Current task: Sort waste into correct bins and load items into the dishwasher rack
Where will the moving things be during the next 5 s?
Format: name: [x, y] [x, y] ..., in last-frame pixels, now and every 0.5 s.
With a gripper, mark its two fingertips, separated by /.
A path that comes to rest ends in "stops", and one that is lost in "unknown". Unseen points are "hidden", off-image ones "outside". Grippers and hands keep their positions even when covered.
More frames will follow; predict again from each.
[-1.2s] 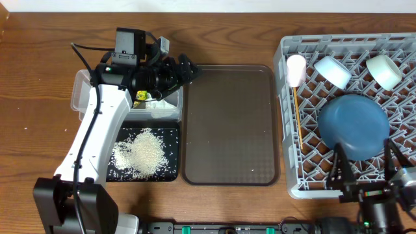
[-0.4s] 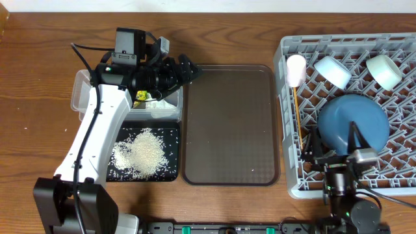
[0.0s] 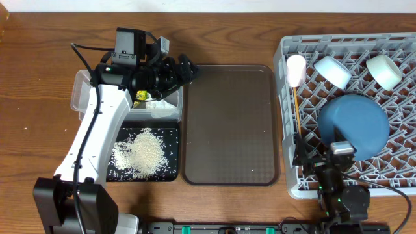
robot's left gripper: [179, 84]/[201, 71] [179, 84]/[201, 71] [179, 84]/[201, 71] [178, 82]/[200, 70] [173, 96]/[196, 87] [171, 156]/[192, 149] [165, 153]/[185, 152] [148, 133]/[174, 138] [127, 131]/[159, 134] stops

